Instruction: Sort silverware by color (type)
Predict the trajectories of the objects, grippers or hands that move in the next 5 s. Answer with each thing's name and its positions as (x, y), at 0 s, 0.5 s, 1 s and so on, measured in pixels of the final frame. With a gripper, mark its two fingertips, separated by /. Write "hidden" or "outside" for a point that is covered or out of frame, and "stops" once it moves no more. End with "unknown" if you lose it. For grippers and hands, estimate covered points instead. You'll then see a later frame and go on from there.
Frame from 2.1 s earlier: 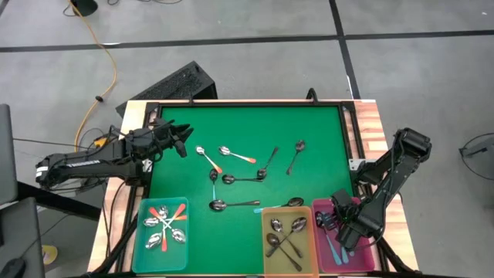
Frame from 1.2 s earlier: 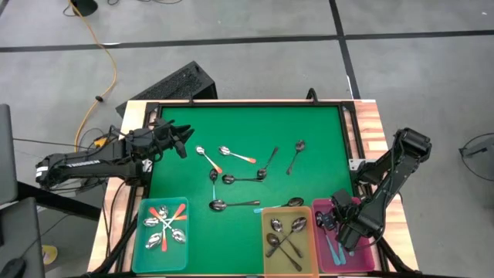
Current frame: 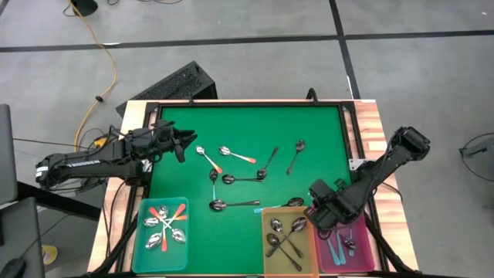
robot's left gripper: (195, 132)/(197, 135) (196, 133)/(198, 136) (193, 125)/(194, 128) (193, 127)/(195, 130) (196, 130)/(197, 134) (197, 127)/(199, 131) (200, 126)/(202, 130) (200, 126)/(202, 130) (200, 124)/(202, 128) (199, 121)/(201, 125) (200, 132)/(201, 137)
robot's right gripper: (316, 199)/(319, 196) (310, 200)/(313, 197) (281, 175)/(283, 171) (257, 157)/(257, 153) (246, 174)/(246, 170) (239, 177)/(239, 173) (239, 177)/(239, 173) (230, 171)/(230, 167) (233, 166)/(233, 162) (255, 161)/(255, 156) (276, 174)/(276, 170)

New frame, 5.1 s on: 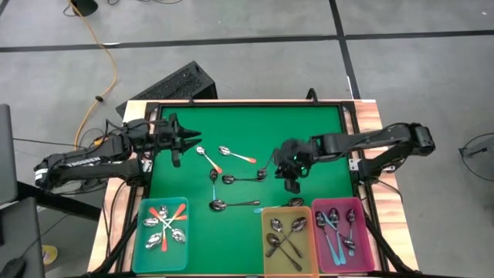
robot's right gripper: (275, 178)/(275, 174) (266, 182)/(266, 178) (249, 171)/(249, 167) (257, 168)/(258, 164) (279, 159)/(281, 155) (288, 158)/(290, 155) (303, 147)/(308, 144) (299, 140)/(309, 137) (299, 139)/(308, 136) (298, 142)/(307, 139) (294, 147)/(302, 143)

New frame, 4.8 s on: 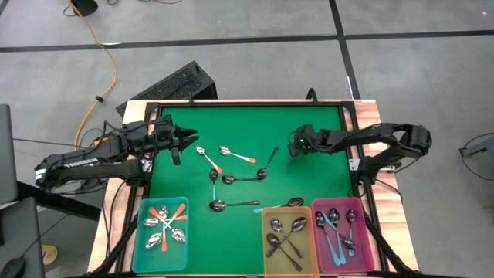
black spoon: (294, 152) (291, 155) (287, 150) (285, 162) (287, 207) (287, 241) stops
robot's left gripper: (197, 132)/(198, 136) (197, 131)/(198, 136) (197, 131)/(198, 135) (197, 131)/(198, 136) (196, 130)/(198, 134) (196, 130)/(198, 134) (196, 131)/(198, 135) (196, 131)/(198, 135) (201, 140)/(203, 145) (211, 146)/(211, 154) (212, 153)/(210, 160)
robot's right gripper: (295, 146)/(304, 143) (295, 146)/(300, 145) (291, 142)/(291, 142) (279, 131)/(279, 131) (279, 196)/(279, 196) (271, 226)/(271, 226) (273, 230)/(273, 229) (274, 233)/(274, 229) (279, 205)/(280, 201) (278, 190)/(279, 186) (275, 197)/(275, 193)

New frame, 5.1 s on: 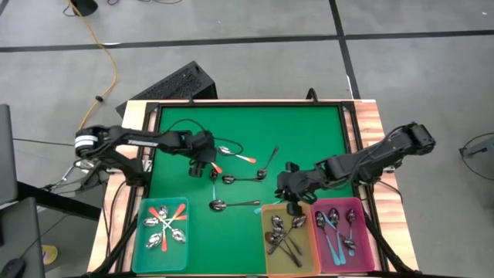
silver spoon with orange handle: (208, 159) (208, 160) (206, 162) (207, 151) (208, 140) (208, 134) (206, 136) (203, 138) (207, 142) (220, 147) (223, 148)
robot's left gripper: (211, 155)/(210, 162) (209, 160)/(208, 165) (209, 162)/(209, 162) (210, 154)/(210, 154) (211, 140)/(211, 140) (207, 134)/(207, 134) (204, 137)/(204, 137) (203, 139)/(203, 139) (209, 141)/(209, 141) (222, 148)/(222, 148) (224, 149)/(224, 149)
robot's right gripper: (275, 198)/(275, 193) (273, 194)/(273, 190) (271, 186)/(272, 182) (266, 180)/(267, 176) (253, 167)/(254, 163) (244, 139)/(245, 134) (244, 139)/(244, 135) (244, 140)/(245, 134) (243, 137)/(246, 124) (242, 136)/(245, 123) (238, 137)/(241, 124)

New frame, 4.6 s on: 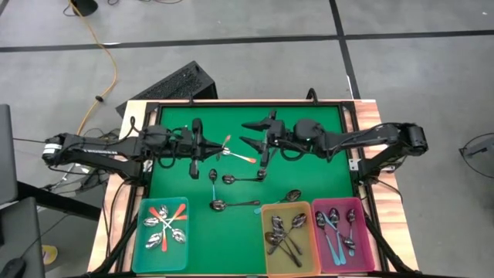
silver spoon with orange handle: (223, 148) (223, 148) (223, 148) (228, 143) (235, 142) (239, 141) (241, 141) (244, 137) (248, 126) (239, 131) (210, 162)
robot's left gripper: (224, 148)/(224, 148) (224, 149)/(224, 149) (224, 149)/(224, 149) (228, 144)/(228, 144) (237, 142)/(237, 142) (243, 144)/(243, 144) (242, 143)/(242, 143) (242, 140)/(242, 141) (236, 127)/(238, 133) (220, 106)/(222, 112) (170, 92)/(170, 98)
robot's right gripper: (240, 137)/(243, 125) (238, 137)/(241, 124) (238, 139)/(240, 123) (238, 141)/(239, 125) (237, 141)/(239, 125) (233, 144)/(235, 129) (234, 141)/(235, 129) (234, 136)/(235, 135) (241, 126)/(241, 125) (244, 114)/(245, 113) (215, 161)/(215, 159)

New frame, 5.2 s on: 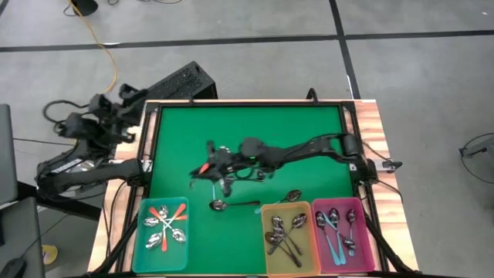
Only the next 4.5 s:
silver spoon with orange handle: (198, 175) (185, 191) (179, 196) (177, 196) (177, 196) (177, 194) (178, 192) (182, 196) (187, 199) (190, 201)
robot's left gripper: (149, 90)/(148, 96) (138, 90)/(136, 95) (147, 91)/(145, 96) (145, 89)/(144, 94) (144, 89)/(143, 93) (144, 88)/(143, 92) (154, 88)/(154, 92) stops
robot's right gripper: (193, 175)/(193, 174) (172, 205)/(171, 204) (172, 195)/(171, 193) (171, 198)/(170, 197) (169, 195)/(168, 193) (170, 200)/(169, 198) (171, 194)/(170, 193) (171, 196)/(170, 194) (171, 197)/(170, 194) (170, 190)/(169, 188)

